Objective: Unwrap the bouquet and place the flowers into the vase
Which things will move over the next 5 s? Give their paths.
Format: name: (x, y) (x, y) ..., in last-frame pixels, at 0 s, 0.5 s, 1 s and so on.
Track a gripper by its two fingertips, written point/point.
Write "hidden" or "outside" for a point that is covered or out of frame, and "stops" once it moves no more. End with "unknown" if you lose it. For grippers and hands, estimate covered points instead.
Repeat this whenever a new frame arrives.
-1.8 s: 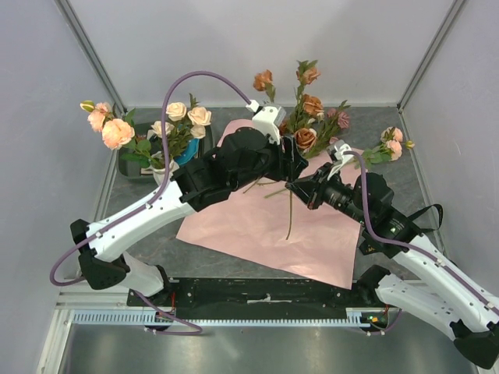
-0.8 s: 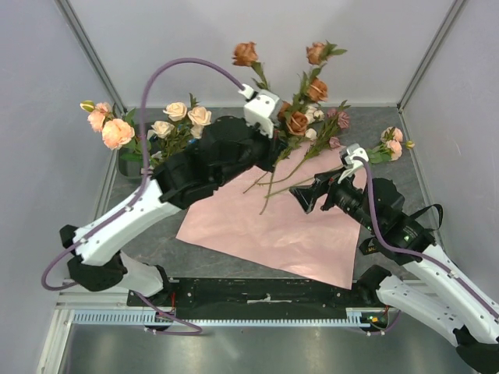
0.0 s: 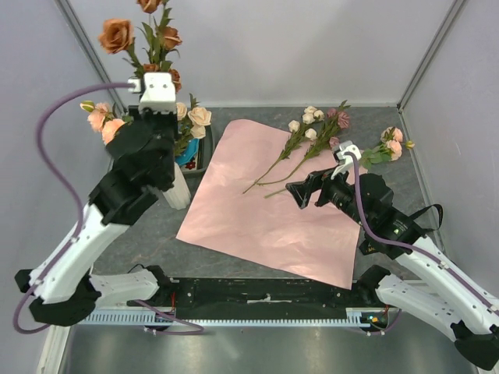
rust-orange rose stem: (151, 73) (140, 95) (128, 117) (120, 137) (128, 145) stops
peach rose stem with bud: (359, 161) (359, 161) (359, 161) (359, 161) (359, 161) (359, 161) (359, 161) (359, 161) (356, 156) (370, 147) (289, 137)
robot's left gripper: (157, 100)/(157, 100) (138, 96)/(138, 96) (137, 118)/(137, 118) (125, 146)/(154, 132) (121, 170)/(150, 158) (124, 167)/(150, 166) (204, 167)/(217, 184) (213, 187)/(219, 208) (211, 190)/(219, 210) (210, 186)/(220, 205) (210, 171)/(221, 187)
robot's right gripper: (288, 184)/(311, 173) (288, 185)/(312, 175) (288, 186)/(312, 176) (286, 188)/(309, 178) (275, 196)/(297, 193) (286, 185)/(309, 188) (330, 178)/(346, 194) (339, 166)/(346, 176) (343, 162)/(344, 164) (359, 153)/(359, 153) (293, 145)/(293, 145)

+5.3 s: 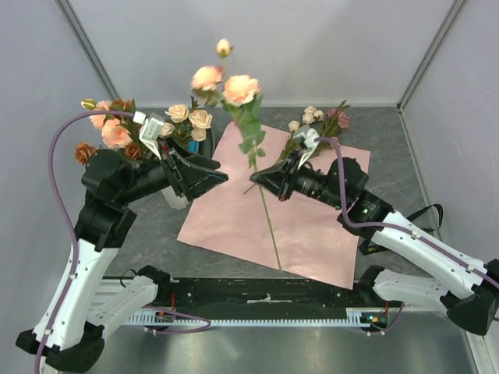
rust-orange rose stem: (130, 147) (136, 154) (136, 154) (137, 154) (138, 154) (138, 154) (138, 154) (137, 153) (135, 153) stops
peach rose stem with bud: (243, 132) (228, 138) (226, 135) (163, 110) (116, 79) (108, 62) (104, 66) (131, 82) (154, 104) (159, 123) (163, 125)
robot's left gripper: (220, 162)/(227, 174) (234, 168)/(240, 175) (241, 165)/(242, 166) (203, 143)/(203, 143) (145, 103)/(145, 103) (139, 84)/(139, 84) (132, 83)/(132, 83) (155, 107)/(155, 107) (167, 130)/(167, 130) (160, 142)/(163, 142) (147, 159)/(177, 156)
robot's right gripper: (253, 174)/(253, 174) (236, 186)/(236, 186) (234, 184)/(234, 184) (243, 185)/(263, 166) (265, 183)/(289, 167) (267, 183)/(291, 168) (268, 183)/(292, 168) (266, 184)/(290, 169) (267, 188)/(291, 173) (267, 189)/(291, 174) (267, 181)/(292, 174)

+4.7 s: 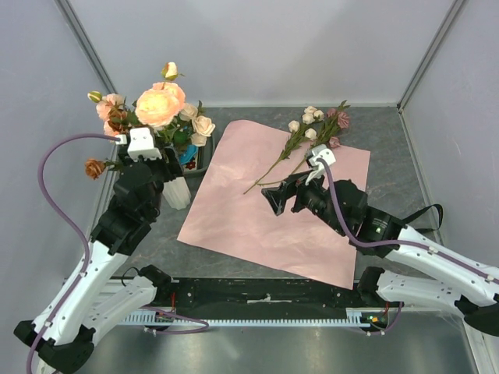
mauve rose stem: (316, 145) (316, 145) (316, 145) (316, 145) (319, 144) (322, 131) (294, 122) (282, 126) (292, 125) (301, 122) (287, 105)
robot's left gripper: (148, 152)/(174, 149) (153, 162)/(182, 163) (187, 178)/(210, 189) (191, 182)/(211, 195) (186, 179)/(207, 192) (190, 173)/(210, 185) (236, 164)/(247, 171) (280, 155)/(297, 162) (291, 143)/(309, 149) (302, 137)/(308, 140) (311, 133)/(311, 133)
robot's right gripper: (264, 188)/(288, 176) (284, 168)/(308, 172) (304, 163)/(315, 170) (300, 161)/(307, 166) (306, 158)/(306, 158) (331, 134)/(331, 134) (293, 154)/(293, 154) (287, 170)/(287, 170) (295, 168)/(295, 168) (298, 169)/(298, 169) (293, 174)/(314, 160)

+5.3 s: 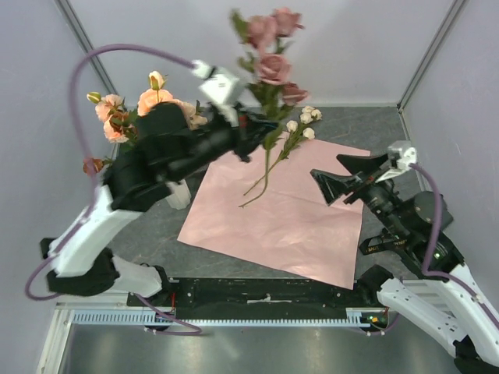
mauve rose stem: (269, 90) (72, 109) (103, 118) (131, 126) (132, 134) (133, 137) (132, 142) (130, 152) stops
robot's left gripper: (276, 121)/(276, 121) (127, 130)/(127, 130) (169, 132)/(169, 132) (157, 120)/(157, 120) (154, 130)/(154, 130) (144, 133)/(144, 133) (148, 144)/(150, 143) (132, 160)/(158, 150) (164, 181)/(185, 182) (190, 193)/(206, 199) (187, 194)/(202, 201)
robot's right gripper: (312, 168)/(335, 154) (317, 160)/(342, 151) (311, 162)/(335, 155) (312, 163)/(337, 155) (313, 164)/(337, 156) (313, 165)/(337, 157) (281, 177)/(304, 174) (282, 177)/(304, 184) (274, 162)/(283, 166) (278, 154)/(284, 158) (282, 154)/(285, 155)

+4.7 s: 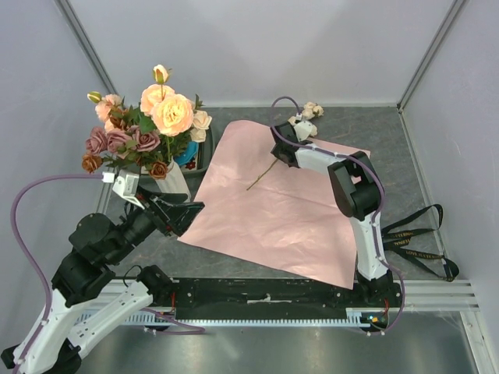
peach rose stem with bud: (168, 128) (168, 128) (168, 128) (174, 126) (179, 125) stops
mauve rose stem: (132, 152) (132, 152) (133, 149) (138, 149) (143, 150) (142, 152) stops
cream-white spray rose stem: (292, 140) (289, 141) (301, 133) (305, 132) (306, 130) (300, 118) (306, 101) (302, 95) (251, 109) (217, 135) (208, 134)
robot's left gripper: (188, 194)/(203, 201) (185, 194)/(200, 201) (211, 191)/(226, 194) (264, 198)/(274, 204) (243, 173)/(258, 179) (243, 134)/(258, 154) (298, 132)/(322, 145) (306, 128)/(318, 134) (284, 145)/(284, 145) (212, 159)/(212, 159) (196, 135)/(196, 135)
robot's right gripper: (279, 151)/(286, 155) (285, 155)/(285, 155) (301, 155)/(301, 155) (310, 171)/(310, 171) (310, 171)/(310, 171) (303, 166)/(303, 166) (316, 150)/(316, 150) (312, 155)/(312, 155) (302, 166)/(320, 153) (304, 161)/(326, 155) (304, 164)/(326, 159)

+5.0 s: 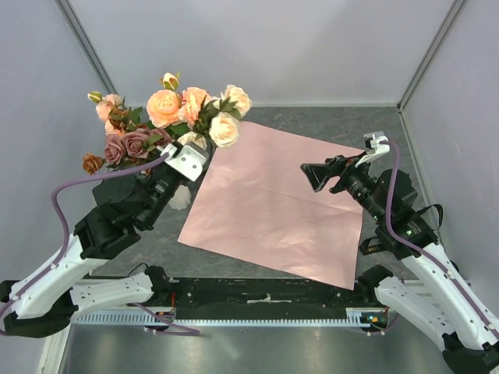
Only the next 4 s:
peach rose stem with bud: (179, 126) (176, 123) (175, 120) (174, 116) (174, 114) (177, 115) (180, 118) stops
mauve rose stem: (142, 154) (142, 154) (141, 154) (139, 154) (136, 154) (130, 153) stops
cream-white spray rose stem: (207, 134) (212, 122) (207, 120) (202, 118) (195, 121) (188, 131) (186, 139) stops
robot's left gripper: (195, 135)/(195, 135) (192, 124)/(192, 124) (193, 131)/(193, 131) (183, 129)/(183, 129) (178, 135)/(178, 135) (175, 146)/(175, 146) (161, 152)/(186, 155) (161, 154)/(190, 162) (163, 166)/(181, 190)
robot's right gripper: (303, 164)/(326, 159) (304, 164)/(326, 159) (305, 164)/(327, 159) (305, 164)/(327, 159) (306, 166)/(328, 161) (306, 166)/(328, 161) (306, 167)/(328, 162) (303, 168)/(325, 164) (304, 179)/(329, 176)

